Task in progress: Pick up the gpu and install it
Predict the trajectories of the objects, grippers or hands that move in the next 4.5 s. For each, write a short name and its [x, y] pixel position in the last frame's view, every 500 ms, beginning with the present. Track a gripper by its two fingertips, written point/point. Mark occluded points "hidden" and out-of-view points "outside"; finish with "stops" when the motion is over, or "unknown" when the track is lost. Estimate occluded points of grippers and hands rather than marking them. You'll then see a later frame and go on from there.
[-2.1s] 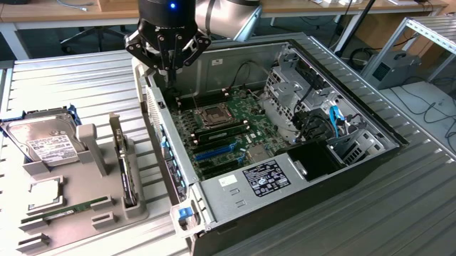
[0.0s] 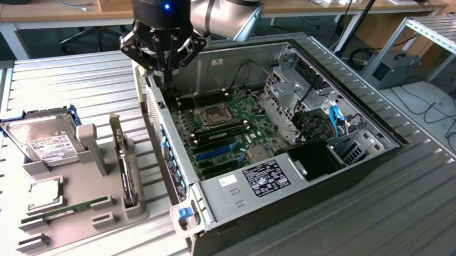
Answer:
gripper: [168, 84]/[168, 84] [168, 84]/[167, 84] [167, 84]/[167, 85] [166, 85]/[166, 85] [165, 85]/[164, 85] [164, 85]/[163, 85] [162, 85]/[162, 86] stops

